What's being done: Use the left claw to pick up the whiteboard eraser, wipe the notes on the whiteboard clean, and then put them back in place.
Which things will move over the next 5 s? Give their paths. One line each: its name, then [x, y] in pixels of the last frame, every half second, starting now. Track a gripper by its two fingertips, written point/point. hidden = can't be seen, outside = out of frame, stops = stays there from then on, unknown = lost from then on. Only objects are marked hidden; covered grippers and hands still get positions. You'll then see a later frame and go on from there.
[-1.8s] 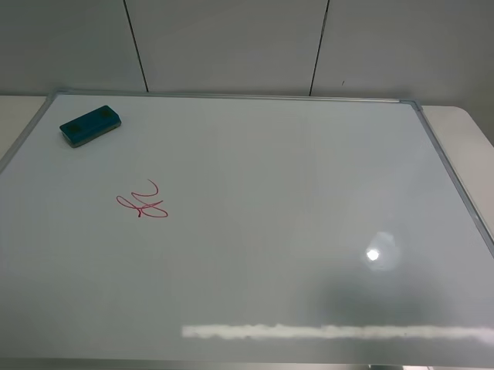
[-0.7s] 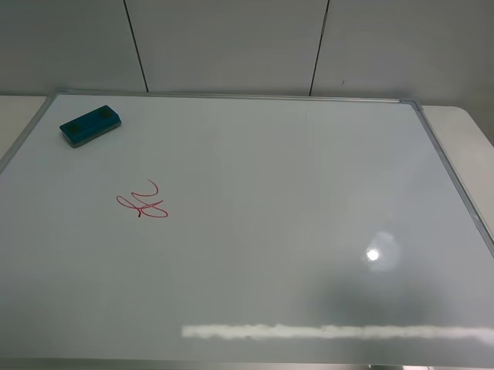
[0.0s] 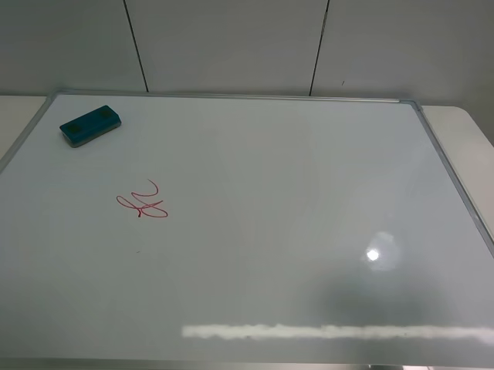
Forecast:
left black gripper: outside outside outside [40, 112]/[21, 65] [64, 108]/[51, 72] [77, 120]/[67, 90] [86, 133]/[76, 105] [92, 139]/[81, 113] [93, 140]/[81, 114] [93, 141]/[79, 117] [88, 134]/[76, 110]

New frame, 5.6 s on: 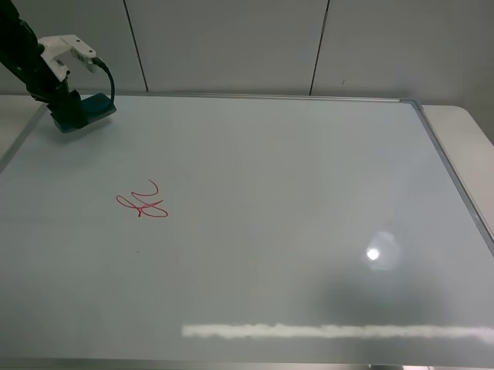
teal whiteboard eraser: [84, 113] [70, 91] [63, 114] [82, 163] [118, 191] [145, 196] [170, 209] [150, 197] [129, 185] [102, 180] [71, 179]
left black gripper: [82, 125]/[71, 103] [74, 103]/[56, 81] [71, 129]/[49, 105] [90, 179]/[67, 158] [122, 207]/[102, 189] [149, 212]/[130, 194] [175, 225]/[155, 206] [157, 211]/[135, 194] [138, 198]/[115, 181] [113, 192]/[87, 176] [84, 191]/[54, 174]

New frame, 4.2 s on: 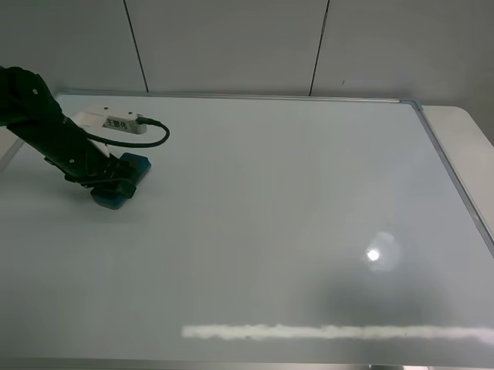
teal whiteboard eraser: [120, 180] [89, 179] [58, 179] [40, 179] [37, 181] [33, 184] [33, 190] [37, 202] stops
left black gripper: [130, 193]/[107, 177] [101, 191]/[74, 175] [72, 190]/[41, 174] [54, 191]/[22, 174] [52, 194]/[18, 177] [49, 196]/[15, 179] [52, 198]/[10, 184] [62, 197]/[2, 188] [57, 189]/[0, 181] outside outside

